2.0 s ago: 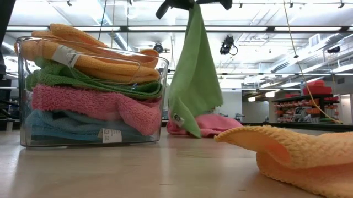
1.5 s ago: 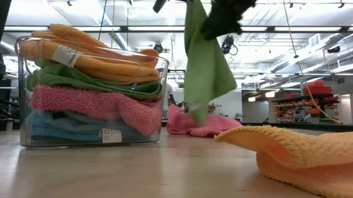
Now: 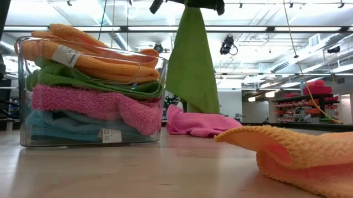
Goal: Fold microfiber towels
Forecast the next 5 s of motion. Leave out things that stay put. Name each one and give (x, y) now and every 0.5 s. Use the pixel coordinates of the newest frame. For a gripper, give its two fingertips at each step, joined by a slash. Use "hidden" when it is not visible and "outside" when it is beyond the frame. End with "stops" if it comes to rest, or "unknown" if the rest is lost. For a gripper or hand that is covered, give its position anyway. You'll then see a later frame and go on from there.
green microfiber towel: (192, 69) (204, 59) (202, 62) (186, 68) (190, 67) (190, 66) (189, 65) (191, 58) (204, 44) (224, 42) (239, 54)
robot's left gripper: (194, 6)/(194, 6) (196, 5)/(197, 4) (196, 8)/(196, 8) outside outside outside outside outside outside outside (216, 17)/(217, 15)
robot's right gripper: outside/(188, 7) (204, 29)/(209, 32) (200, 19)/(203, 26) (196, 9)/(198, 16) outside (195, 16)/(192, 25) (217, 74)/(213, 79) (216, 72)/(216, 72) (232, 13)/(232, 13) outside (273, 34)/(273, 34)

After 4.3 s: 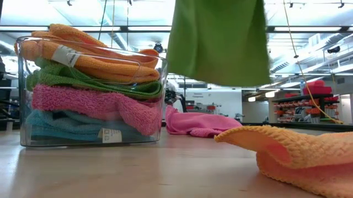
green microfiber towel: (218, 37) (233, 49) (248, 61) (264, 73) (255, 91) (248, 101) (244, 99) (229, 86) (230, 77) (232, 69) (228, 58)
robot's left gripper: outside outside (241, 27)/(241, 27) (256, 21)/(256, 20) (253, 52)/(255, 50) (231, 78)/(236, 73) (203, 56)/(211, 46) (185, 42)/(190, 36) (199, 32)/(206, 18) (210, 43)/(216, 31) (211, 40)/(215, 33)
robot's right gripper: outside outside (269, 50)/(269, 50) (261, 34)/(261, 34) (250, 47)/(250, 47) (238, 62)/(238, 62) (220, 59)/(220, 59) (209, 40)/(209, 40) (214, 7)/(214, 7) outside outside

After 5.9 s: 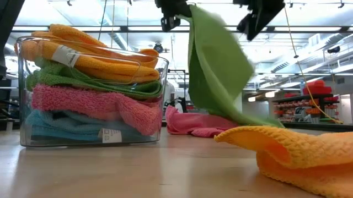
green microfiber towel: (220, 74) (215, 80) (212, 85) (212, 85) (212, 84) (212, 84) (213, 84) (216, 85) (220, 87) (220, 80) (214, 61)
robot's left gripper: (191, 17)/(191, 17) (185, 21)/(185, 19) (184, 21)/(184, 19) (184, 20)/(184, 19) (188, 19)/(188, 18) (188, 19)/(188, 18) (189, 17)/(189, 16) (188, 16)/(188, 14) (189, 16)/(189, 14) (185, 16)/(185, 16) outside
robot's right gripper: (258, 30)/(250, 39) (225, 47)/(222, 58) (243, 86)/(240, 98) (245, 97)/(243, 109) (234, 96)/(232, 109) (220, 58)/(216, 73) (237, 102)/(236, 113) (220, 57)/(215, 74) (210, 70)/(210, 79) (216, 30)/(216, 30) (237, 6)/(236, 6)

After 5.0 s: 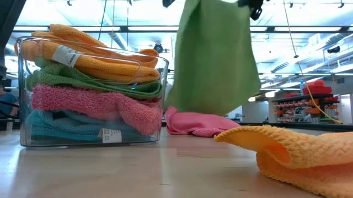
green microfiber towel: (214, 61) (209, 68) (224, 84) (233, 98) (240, 111) (247, 123) (248, 126) stops
robot's left gripper: outside (190, 17)/(191, 16) (198, 32)/(199, 31) (206, 47)/(206, 45) (195, 54)/(197, 48) (206, 57)/(208, 51) (201, 55)/(203, 49) (210, 49)/(212, 43) (206, 51)/(208, 46) stops
robot's right gripper: (237, 6)/(236, 6) (235, 42)/(235, 42) (247, 59)/(247, 59) (272, 81)/(272, 81) (290, 81)/(289, 82) (269, 83)/(266, 88) (256, 115)/(255, 111) (250, 126)/(250, 121) (250, 128)/(249, 125) (253, 125)/(254, 125) (254, 119)/(255, 120)

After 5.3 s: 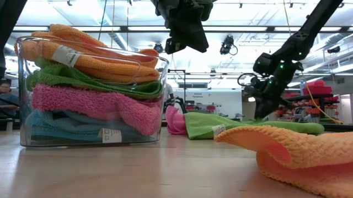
green microfiber towel: (248, 127) (248, 127) (248, 127) (248, 127) (249, 126) (249, 119) (245, 110) (241, 104) (241, 99) stops
robot's left gripper: (205, 51)/(207, 47) (206, 49)/(207, 46) (207, 48)/(208, 45) (207, 48)/(208, 45) (207, 48)/(208, 46) (206, 54)/(207, 50) (203, 90)/(208, 82) (209, 92)/(215, 83) (210, 106)/(215, 100) (199, 111)/(200, 109) (201, 96)/(201, 96)
robot's right gripper: (255, 118)/(259, 119) (246, 100)/(252, 106) (285, 114)/(290, 123) (295, 118)/(300, 128) (287, 123)/(287, 123) (265, 100)/(265, 100) (250, 78)/(250, 79) (250, 65)/(250, 65) (254, 55)/(254, 55) (255, 56)/(255, 56) (257, 61)/(257, 61)

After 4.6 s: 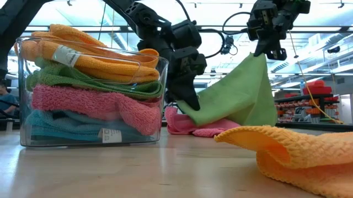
green microfiber towel: (240, 98) (240, 101) (238, 104) (238, 112) (239, 114) (238, 124) (238, 124) (238, 124) (238, 124) (236, 122) (228, 114)
robot's left gripper: (198, 110)/(199, 109) (199, 95)/(199, 94) (191, 99)/(191, 98) (195, 109)/(195, 109) (192, 113)/(192, 113) (190, 105)/(193, 107) (189, 102)/(186, 101) (193, 112)/(193, 115) (189, 116)/(189, 120) (192, 112)/(192, 112) (201, 91)/(201, 91)
robot's right gripper: (255, 56)/(256, 56) (258, 65)/(258, 65) (257, 80)/(257, 80) (259, 94)/(259, 94) (255, 96)/(256, 96) (255, 99)/(259, 100) (233, 85)/(235, 87) (231, 84)/(235, 87) (228, 82)/(232, 86) (228, 75)/(231, 80) (218, 83)/(220, 84)

